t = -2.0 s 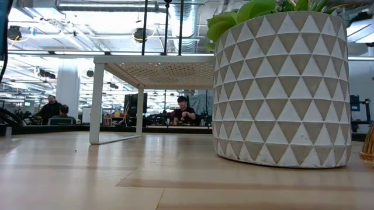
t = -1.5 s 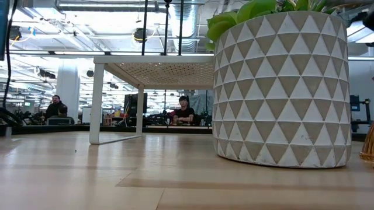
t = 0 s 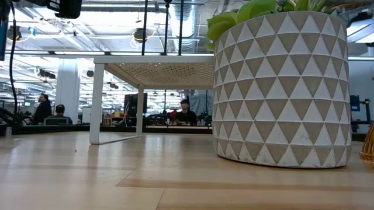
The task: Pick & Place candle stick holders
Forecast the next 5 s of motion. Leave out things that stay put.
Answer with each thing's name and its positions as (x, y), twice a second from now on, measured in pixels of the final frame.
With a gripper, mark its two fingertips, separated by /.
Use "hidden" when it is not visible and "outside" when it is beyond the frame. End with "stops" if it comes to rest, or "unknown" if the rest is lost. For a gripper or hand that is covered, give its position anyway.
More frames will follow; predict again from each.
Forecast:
robot's right gripper: outside outside outside/(366, 93) outside/(369, 95) outside outside outside outside outside outside outside/(372, 69)

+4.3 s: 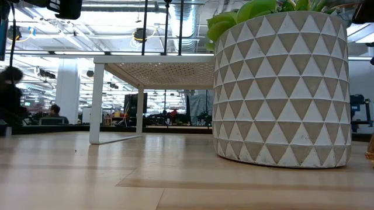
robot's right gripper: outside outside (359, 31)/(351, 41) (294, 3)/(294, 11) (244, 3)/(245, 10) (234, 13)/(236, 20) (231, 28)/(233, 34) (230, 31)/(232, 37) (231, 34)/(233, 42) (235, 27)/(237, 37) outside/(244, 11)

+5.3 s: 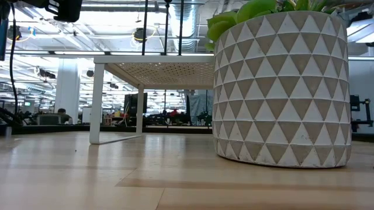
robot's left gripper: outside outside outside outside outside outside outside outside (79, 17)/(78, 17) (80, 19)/(80, 19) (82, 22)/(82, 22)
robot's right gripper: outside outside outside outside outside (291, 0)/(291, 0) (302, 5)/(302, 5) (310, 9)/(310, 9) (303, 6)/(303, 6) (301, 40)/(301, 40) (310, 40)/(310, 40)

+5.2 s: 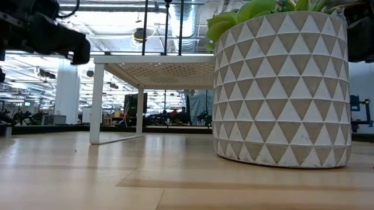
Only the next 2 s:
robot's left gripper: (84, 33)/(84, 33) (84, 43)/(84, 42) stops

